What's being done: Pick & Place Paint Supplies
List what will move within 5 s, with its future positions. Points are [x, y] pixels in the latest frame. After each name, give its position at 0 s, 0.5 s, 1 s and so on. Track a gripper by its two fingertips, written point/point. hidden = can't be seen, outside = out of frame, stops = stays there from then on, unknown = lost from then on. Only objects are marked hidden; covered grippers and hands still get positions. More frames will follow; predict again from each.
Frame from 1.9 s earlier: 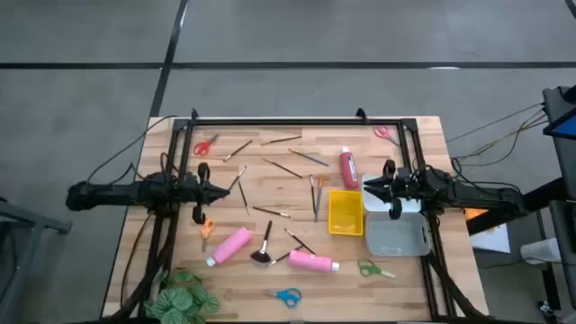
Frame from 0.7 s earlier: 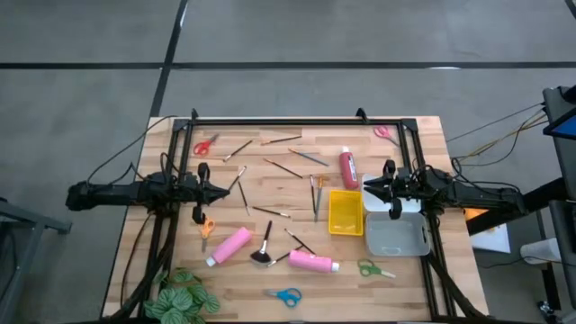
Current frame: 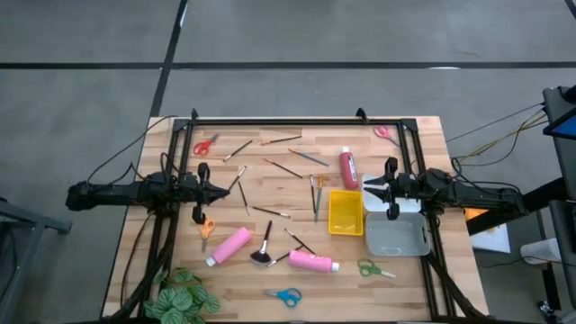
robot's right gripper: [364, 188]/[364, 184] [366, 183]/[366, 179] [370, 179]/[370, 174] [362, 161]/[364, 158] [351, 155]/[354, 152] [349, 155]/[355, 152] [344, 158]/[357, 152] [341, 163]/[353, 157] [341, 166]/[353, 160] [342, 165]/[351, 160] [340, 161]/[349, 156]

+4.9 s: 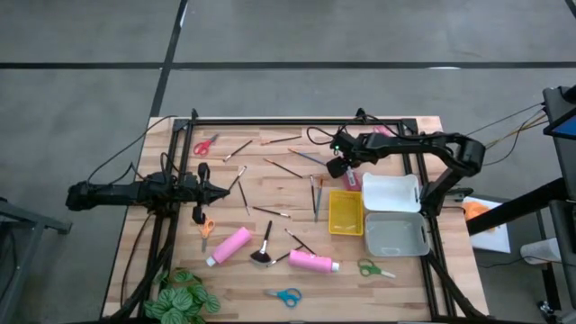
red paint bottle: [349, 170] [349, 163] [351, 159] [368, 186] [390, 215] [408, 234] [403, 236] [400, 237] stops
robot's right gripper: [341, 163]/[350, 159] [340, 153]/[348, 147] [341, 152]/[349, 145] [352, 178]/[358, 168] [377, 212]/[383, 202] [393, 230]/[397, 218] [384, 237]/[386, 226] [385, 236]/[388, 225] [385, 237]/[388, 222] [384, 238]/[388, 221] [362, 234]/[368, 217]

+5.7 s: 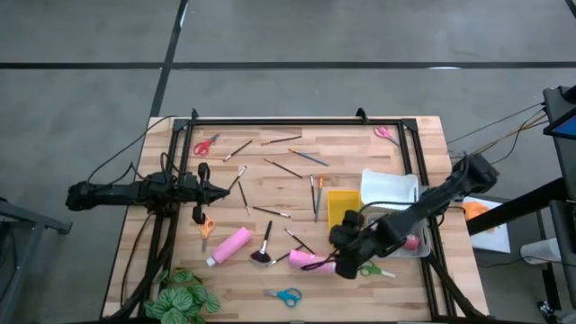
pink paint bottle: [313, 262] [313, 262] [313, 262] [313, 262] [313, 262] [313, 262] [329, 249] [355, 233] [383, 238] [398, 243] [393, 249]
robot's right gripper: [330, 255]/[334, 237] [324, 263]/[328, 244] [323, 269]/[326, 251] [322, 276]/[324, 258] [323, 275]/[325, 260] [323, 273]/[325, 262] [329, 266]/[330, 254] [367, 246]/[371, 234] [401, 254]/[404, 242] [409, 255]/[413, 244] [401, 260]/[405, 246]

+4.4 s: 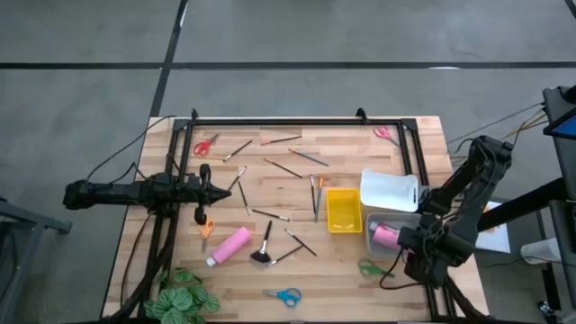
robot's right gripper: [411, 255]/[414, 244] [401, 260]/[405, 247] [401, 261]/[406, 245] [396, 266]/[401, 249] [363, 253]/[365, 234] [322, 237]/[320, 217] [313, 211]/[311, 191] [317, 197]/[317, 178] stops

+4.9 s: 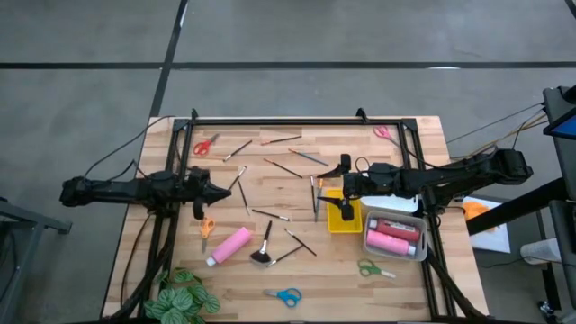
pink paint bottle: [229, 247] [229, 247] [229, 247] [229, 247] [229, 247] [229, 247] [230, 247] [234, 247] [252, 246] [276, 241] [297, 248]
robot's left gripper: [231, 194]/[231, 194] [235, 211]/[235, 211] [238, 229]/[238, 229] [236, 231]/[243, 239] [228, 233]/[238, 246] [225, 239]/[235, 253] [227, 242]/[234, 251] [229, 243]/[236, 252] [252, 239]/[257, 249] [278, 237]/[282, 248] [300, 241]/[302, 254]

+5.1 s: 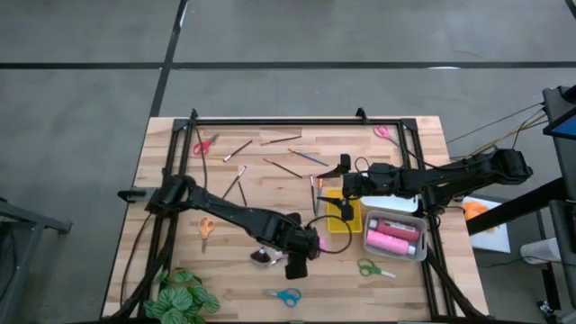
pink paint bottle: [301, 250] [315, 258] [318, 263] stops
robot's left gripper: [304, 244]/[306, 257] [316, 253]/[317, 266] [321, 258]/[322, 271] [320, 259]/[321, 272] [320, 258]/[321, 271] [320, 255]/[322, 273] [325, 252]/[325, 272] [302, 239]/[299, 260] [250, 214]/[243, 234] [232, 207]/[224, 226] [233, 211]/[226, 229]

